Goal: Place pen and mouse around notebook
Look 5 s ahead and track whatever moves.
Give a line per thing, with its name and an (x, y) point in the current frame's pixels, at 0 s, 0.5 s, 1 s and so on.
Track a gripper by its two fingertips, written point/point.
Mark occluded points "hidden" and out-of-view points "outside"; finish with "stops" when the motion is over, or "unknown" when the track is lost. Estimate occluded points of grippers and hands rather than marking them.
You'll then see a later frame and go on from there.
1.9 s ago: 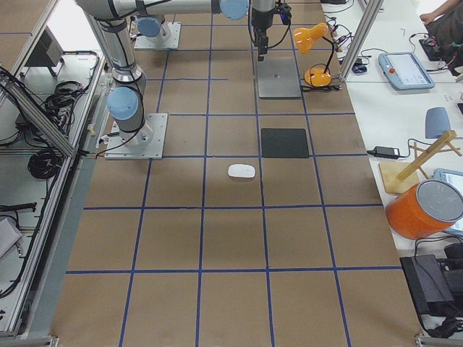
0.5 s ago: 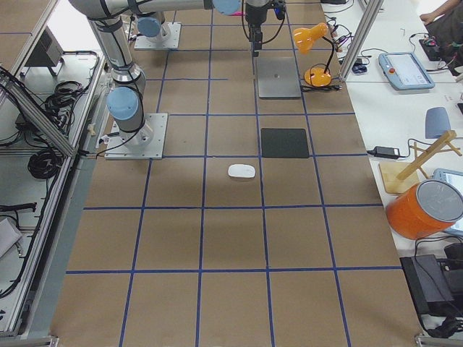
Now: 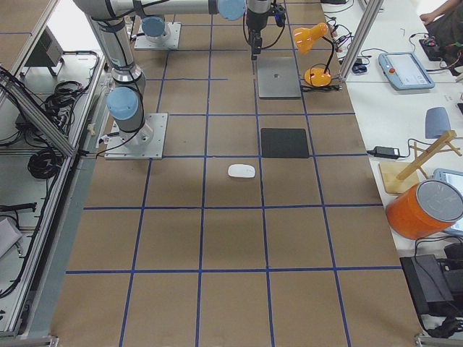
white computer mouse: (242, 171) (242, 171) (242, 171) (242, 171) (242, 171) (242, 171) (242, 171) (242, 171) (242, 171) (250, 161) (263, 147)
pink pen: hidden hidden hidden (238, 14) (238, 14) (238, 14) (239, 13) (242, 9) (246, 8) (249, 15) (251, 24)
right gripper: (254, 60)/(254, 56) (257, 66)/(258, 62) (256, 96)/(258, 91) (254, 125)/(256, 119) (248, 150)/(250, 144) (242, 172)/(245, 166) (242, 177)/(245, 170) (242, 179)/(245, 172) (243, 180)/(244, 171) (251, 169)/(251, 160) (264, 154)/(263, 145)
left gripper: outside outside outside (241, 8)/(241, 4) (240, 12)/(240, 8) (239, 15)/(239, 12) (239, 14)/(239, 11) (242, 10)/(242, 7) (245, 10)/(245, 7) (248, 15)/(249, 13) (250, 23)/(253, 21)

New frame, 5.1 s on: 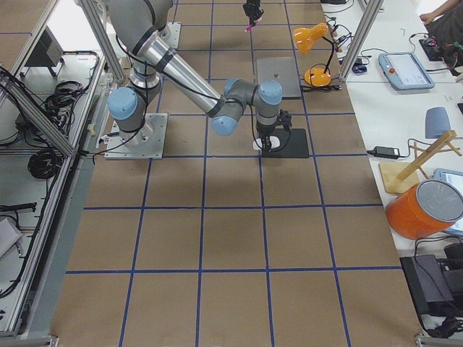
white computer mouse: (266, 143) (270, 140) (275, 137) stops
pink pen: (251, 26) (246, 43) (242, 60) (239, 69) (239, 73) (238, 76) stops
right gripper: (267, 150)/(265, 141) (271, 147)/(271, 138) (276, 143)/(276, 134) (272, 127)/(272, 119) (261, 102)/(261, 95) (250, 76)/(250, 71) (251, 69)/(251, 65) (252, 65)/(252, 61) stops
left gripper: (251, 25)/(254, 23) (246, 41)/(249, 40) (240, 57)/(244, 56) (237, 65)/(244, 65) (235, 68)/(247, 68) (233, 71)/(250, 71) outside outside outside outside outside

